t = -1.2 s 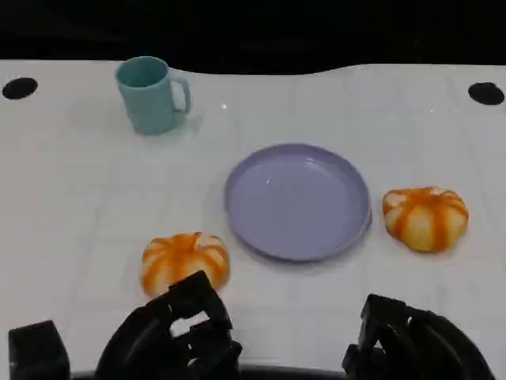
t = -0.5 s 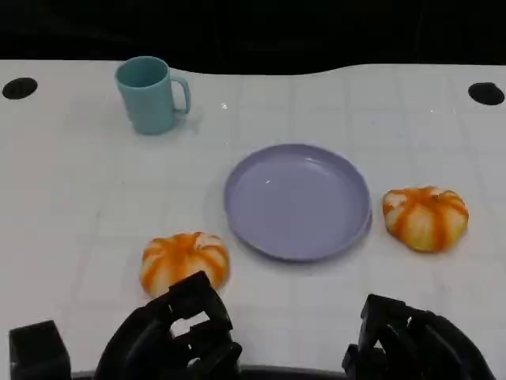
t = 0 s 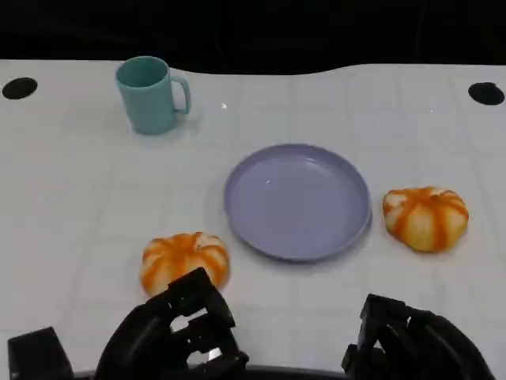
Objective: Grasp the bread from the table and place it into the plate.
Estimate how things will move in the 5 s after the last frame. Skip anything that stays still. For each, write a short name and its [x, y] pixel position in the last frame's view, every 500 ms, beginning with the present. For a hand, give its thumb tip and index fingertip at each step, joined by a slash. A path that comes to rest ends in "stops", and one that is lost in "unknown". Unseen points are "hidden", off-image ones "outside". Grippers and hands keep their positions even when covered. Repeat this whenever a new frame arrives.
orange-striped bread roll: [185, 270] [185, 270] [185, 270] [185, 270] [185, 268] [186, 262] [189, 257] [198, 237] [211, 208] [254, 200] [282, 201]
left robot hand: [246, 356]/[234, 325] [239, 343]/[240, 278] [215, 332]/[231, 240] [193, 322]/[213, 226] [184, 308]/[201, 233] [193, 297]/[203, 237] [203, 291]/[206, 235] [211, 268]/[215, 215] [221, 235]/[229, 182] [262, 227]/[273, 175] [279, 229]/[302, 174]
right robot hand: [350, 348]/[361, 353] [347, 347]/[357, 352] [345, 348]/[356, 353] [345, 348]/[356, 353] [346, 348]/[357, 353] [347, 348]/[357, 353] [347, 348]/[357, 353] [346, 350]/[357, 355] [346, 352]/[357, 357] [345, 356]/[355, 360] [342, 359]/[352, 363]

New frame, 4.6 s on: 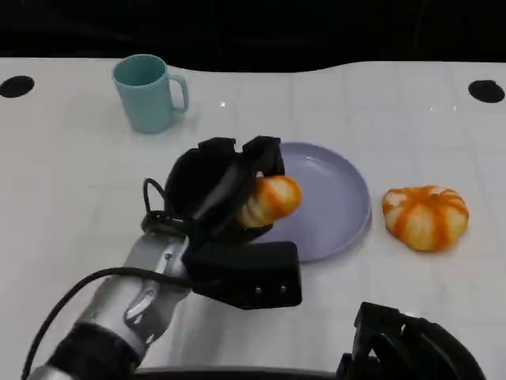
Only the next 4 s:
orange-striped bread roll: [263, 199] [287, 201] [287, 211] [288, 219] stops
left robot hand: [270, 226]/[282, 176] [281, 230]/[308, 174] [277, 225]/[310, 152] [272, 225]/[309, 147] [267, 248]/[295, 210] [256, 276]/[277, 272] [228, 320]/[248, 320] [227, 334]/[244, 333] [226, 332]/[243, 331]

